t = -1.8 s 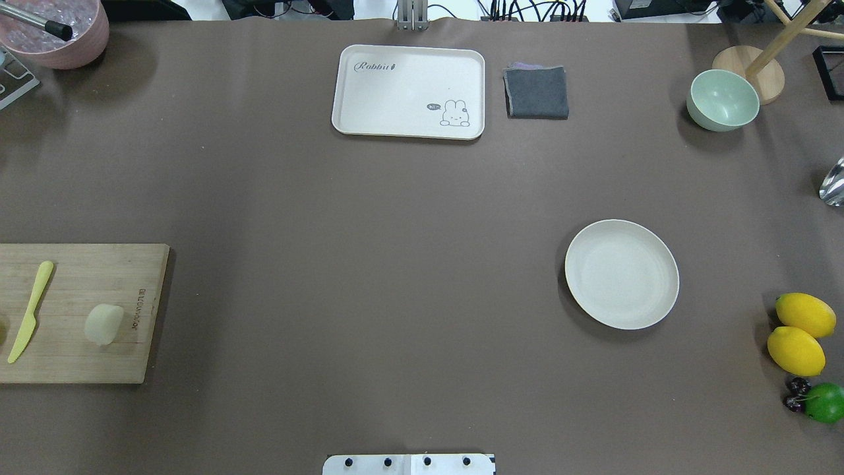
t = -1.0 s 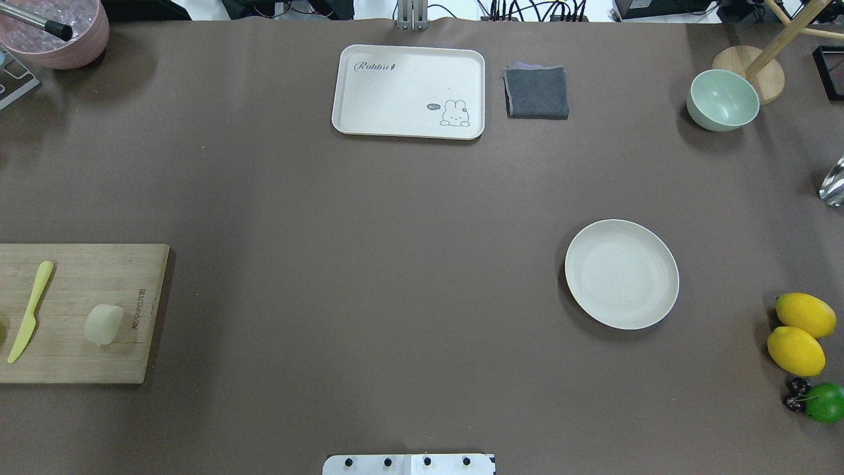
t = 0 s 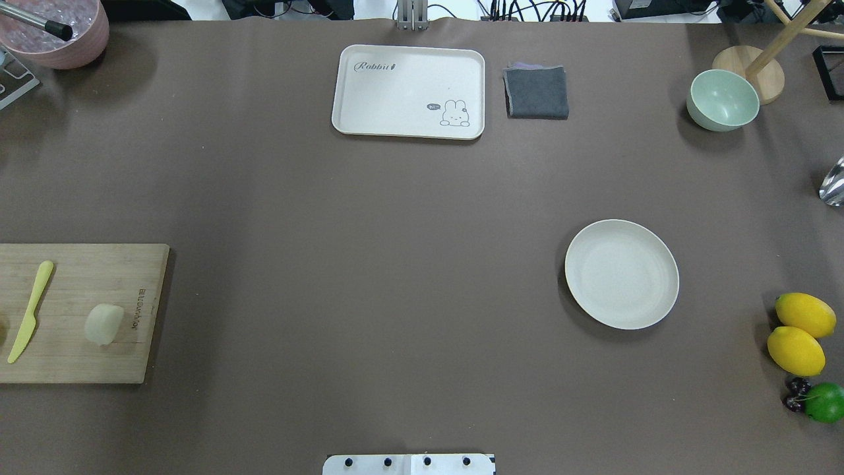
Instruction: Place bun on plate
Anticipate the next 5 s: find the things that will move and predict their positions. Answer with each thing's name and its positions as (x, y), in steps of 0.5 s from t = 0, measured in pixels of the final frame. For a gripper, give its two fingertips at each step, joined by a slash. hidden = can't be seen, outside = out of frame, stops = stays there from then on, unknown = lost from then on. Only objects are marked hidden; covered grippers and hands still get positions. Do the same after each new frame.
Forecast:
robot's right gripper: outside outside outside outside outside (798, 199)/(843, 193) (724, 223)/(761, 217) (682, 242)/(716, 237) (667, 251)/(696, 246) (661, 259)/(680, 255) (664, 260)/(665, 259)

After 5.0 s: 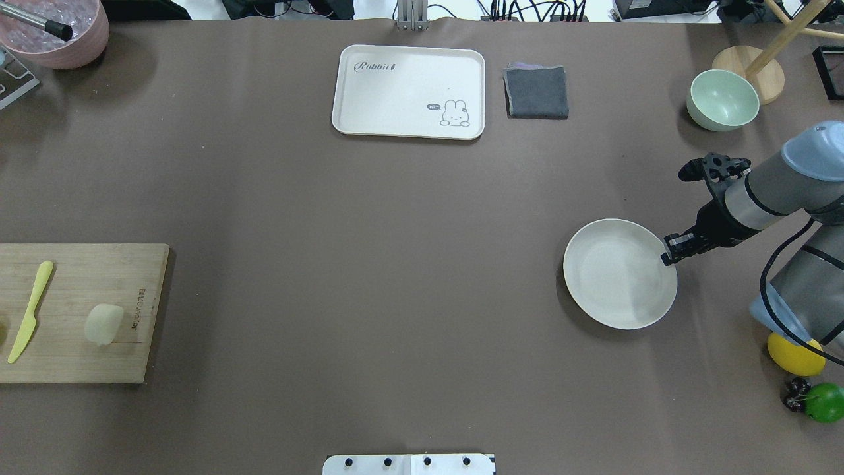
round white plate: (620, 273) (544, 262) (466, 254) (428, 271) (409, 283) stops
pale steamed bun: (104, 325) (104, 325) (104, 325) (104, 325) (104, 325) (104, 325) (114, 322) (171, 301) (316, 287) (371, 275) (407, 267)
robot's left gripper: outside outside outside/(37, 239) (45, 289)/(94, 283) (78, 317)/(125, 315) (88, 329)/(133, 329) (115, 329)/(132, 329) (164, 308)/(178, 307) (312, 291)/(328, 288) (387, 280)/(404, 276) (389, 278)/(406, 275)
robot's right gripper: (664, 260)/(666, 260) (616, 243)/(617, 243) (519, 255)/(521, 255) (469, 279)/(471, 279) (463, 285)/(465, 286) (445, 284)/(474, 288) (431, 275)/(478, 283) (446, 249)/(492, 261) (541, 206)/(586, 219) (636, 183)/(678, 193) (683, 181)/(724, 188)

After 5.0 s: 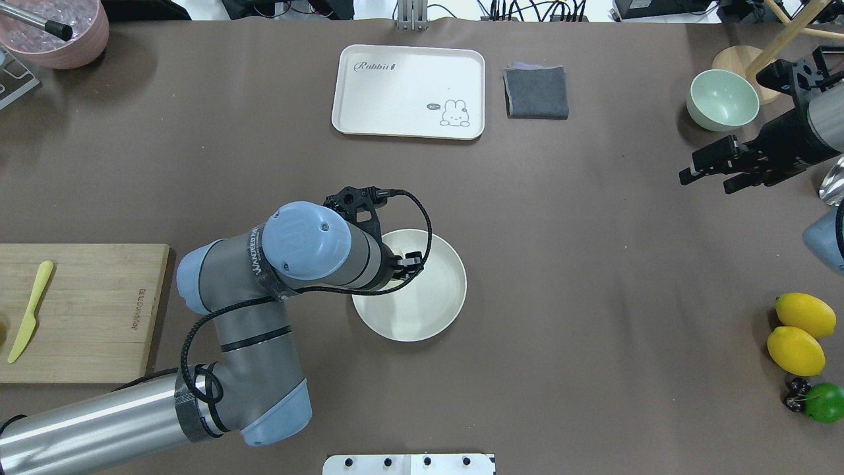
pale steamed bun: (406, 267) (413, 276) stops
robot's left gripper: (389, 278)/(406, 275) (392, 283)/(412, 280) (403, 289)/(428, 286) (383, 279)/(432, 273) (291, 251)/(344, 250) (102, 203)/(150, 219) outside outside outside outside outside
robot's right gripper: (682, 180)/(723, 188) (693, 186)/(734, 193) (696, 190)/(738, 198) (710, 189)/(752, 197) (758, 190)/(801, 197) outside outside outside outside outside outside

